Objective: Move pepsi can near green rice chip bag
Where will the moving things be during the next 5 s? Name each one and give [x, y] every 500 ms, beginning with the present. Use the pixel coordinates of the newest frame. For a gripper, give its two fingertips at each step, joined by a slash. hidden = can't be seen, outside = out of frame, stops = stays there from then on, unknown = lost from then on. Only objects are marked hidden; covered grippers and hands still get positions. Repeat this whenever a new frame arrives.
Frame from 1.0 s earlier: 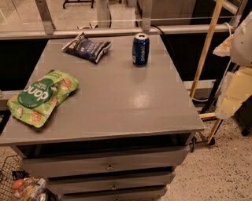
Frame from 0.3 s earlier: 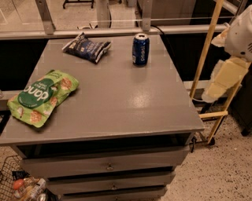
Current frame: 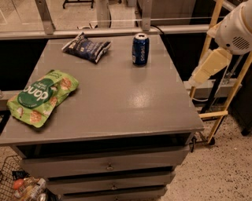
blue pepsi can: [141, 50] [141, 50] [141, 50] [141, 50] [141, 50] [141, 50] [141, 50] [139, 50] [133, 50] [129, 47] [125, 48]
robot gripper: [191, 83]/[207, 33] [182, 80]/[199, 33] [157, 73]/[175, 33] [136, 67]/[156, 32] [126, 61]/[146, 31] [124, 57]/[145, 30] [121, 53]/[142, 29] [123, 52]/[137, 34] [124, 48]/[130, 38] [120, 45]/[126, 35] [117, 46]/[123, 35]

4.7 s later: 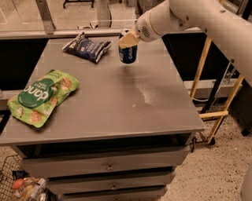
blue pepsi can: [128, 46] [124, 48] [113, 56] [99, 66] [87, 77] [78, 82] [72, 86] [69, 88] [69, 88] [67, 89] [67, 90]
robot gripper: [119, 44]/[125, 34] [116, 47]/[122, 36] [105, 55]/[110, 43] [90, 66]/[95, 52] [78, 79]/[83, 64] [69, 85]/[74, 69] [63, 89]/[68, 73] [60, 90]/[64, 75] [59, 91]/[64, 75] [58, 93]/[62, 75] [65, 99]/[67, 67]

